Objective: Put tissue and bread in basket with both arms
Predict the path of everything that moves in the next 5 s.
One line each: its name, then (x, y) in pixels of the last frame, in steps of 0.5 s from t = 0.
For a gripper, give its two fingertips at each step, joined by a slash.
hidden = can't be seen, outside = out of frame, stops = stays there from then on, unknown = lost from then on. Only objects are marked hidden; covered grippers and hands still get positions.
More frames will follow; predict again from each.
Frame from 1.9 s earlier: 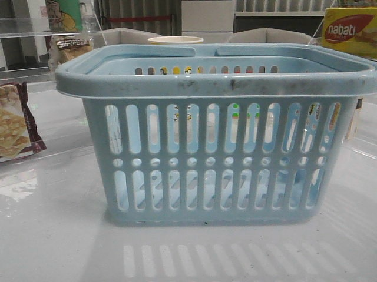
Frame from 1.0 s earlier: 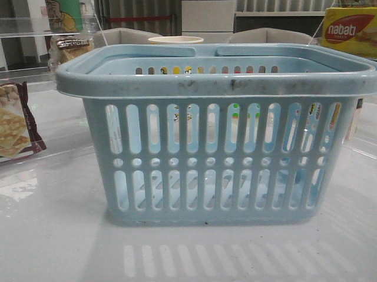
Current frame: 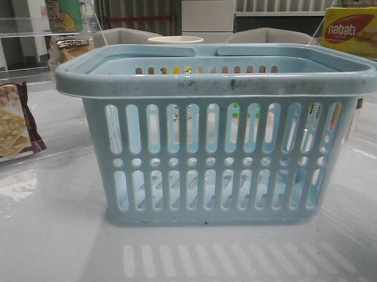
black tissue pack: hidden hidden hidden hidden hidden hidden hidden (239, 22) (266, 161) (272, 189) (272, 189)

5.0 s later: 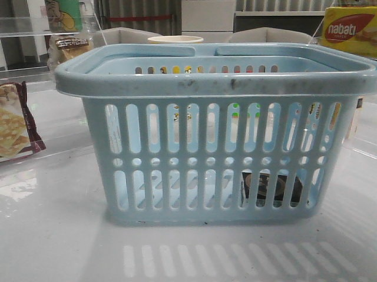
bread in clear wrapper: (71, 54) (71, 54) (71, 54) (71, 54) (49, 11) (104, 69) (161, 131) (200, 173) stops
robot's left gripper: outside outside/(0, 8) (12, 24)/(49, 26) (46, 51)/(73, 53) outside outside outside outside outside outside outside

